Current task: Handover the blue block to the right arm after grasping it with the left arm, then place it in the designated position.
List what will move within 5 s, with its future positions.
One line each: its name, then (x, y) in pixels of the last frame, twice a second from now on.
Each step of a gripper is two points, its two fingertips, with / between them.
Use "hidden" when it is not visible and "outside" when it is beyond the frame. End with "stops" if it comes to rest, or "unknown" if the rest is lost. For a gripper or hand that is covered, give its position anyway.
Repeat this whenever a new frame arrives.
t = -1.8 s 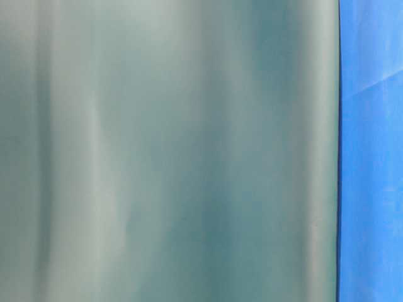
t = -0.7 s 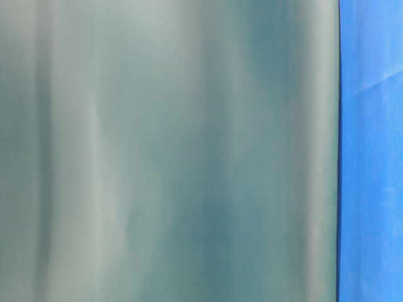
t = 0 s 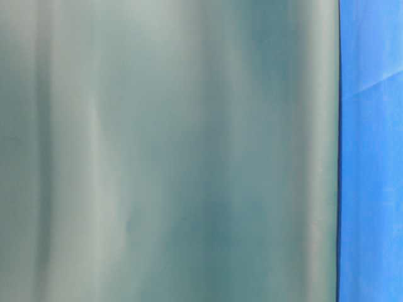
left gripper: outside outside (126, 163)/(143, 164) (161, 156)/(174, 159) (193, 172)/(196, 168) (219, 184)/(215, 175) (224, 184)/(219, 174) (224, 184)/(219, 174) (225, 184)/(220, 174) (323, 181)/(317, 171) (379, 179)/(373, 169)

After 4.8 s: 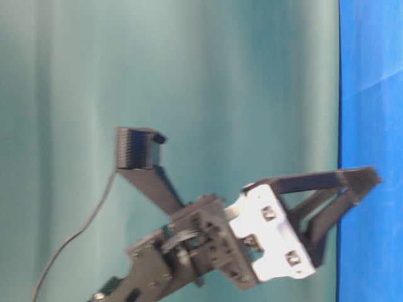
blue block: hidden hidden hidden hidden hidden (322, 207) (210, 211) (184, 215) (163, 218) (161, 216) (154, 213)
left gripper: (379, 179)/(373, 169) outside outside outside outside (355, 207)/(352, 201) (236, 209)/(235, 203) (208, 214)/(210, 208) (186, 218)/(191, 213) (185, 217)/(190, 211) (176, 210)/(182, 206)

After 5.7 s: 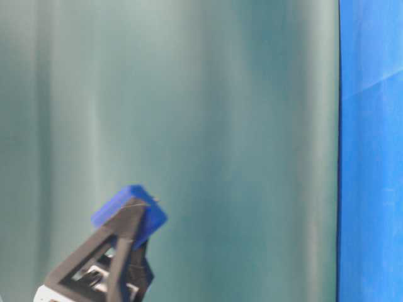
blue block: (129, 218) (102, 224) (102, 225) (104, 226) (104, 228) (103, 228) (103, 228) (103, 228) (102, 228) (99, 228) (96, 228)
left gripper: (141, 201)/(154, 199) (109, 207)/(128, 202) (109, 208)/(127, 203) (111, 209)/(128, 205) (111, 211)/(128, 206) (110, 211)/(128, 206) (109, 211)/(127, 206) (109, 211)/(127, 206) (109, 211)/(126, 207) (107, 212)/(123, 208) (106, 213)/(121, 209)
right gripper: outside outside outside outside outside outside outside outside (52, 86)/(126, 73) (56, 162)/(130, 150) (60, 238)/(133, 226)

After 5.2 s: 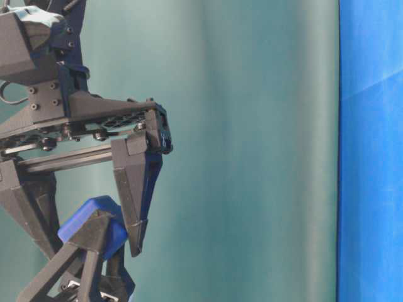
blue block: (95, 228) (97, 229) (98, 230) (99, 229) (99, 205) (81, 120) (78, 104) (76, 100) (73, 98) (77, 95) (85, 93)
left gripper: (105, 213)/(120, 209) (107, 213)/(121, 209) (107, 213)/(123, 209) (107, 216)/(125, 214) (114, 231)/(135, 222) (97, 259)/(122, 243) (90, 262)/(117, 246) stops
right gripper: (61, 267)/(135, 255) (73, 266)/(140, 252) (78, 265)/(142, 251) (79, 264)/(143, 250) (83, 239)/(144, 221) (65, 159)/(126, 141) (64, 143)/(124, 126) (70, 134)/(113, 126) (78, 125)/(101, 127) (85, 120)/(101, 125) (94, 118)/(110, 122)

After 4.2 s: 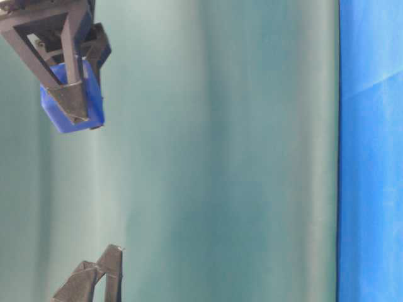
blue block: (72, 96) (80, 94) (89, 92) (110, 80) (134, 66) (160, 57) (190, 67) (221, 77) (303, 113) (383, 150) hidden
right gripper: (81, 121)/(96, 127) (89, 119)/(105, 124) (98, 117)/(114, 120) (123, 103)/(136, 105) (153, 85)/(161, 88) (184, 74)/(188, 76) (221, 82)/(221, 83) (257, 91)/(253, 90) (347, 129)/(341, 127) outside outside

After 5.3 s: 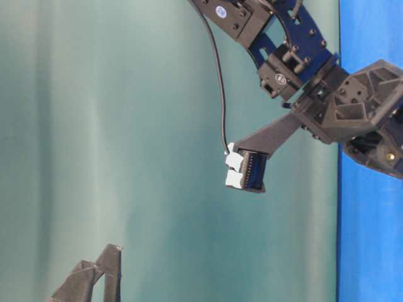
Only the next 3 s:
right gripper: outside outside outside (317, 149)/(315, 145) (199, 89)/(203, 84) (168, 74)/(175, 69) (104, 65)/(124, 72)

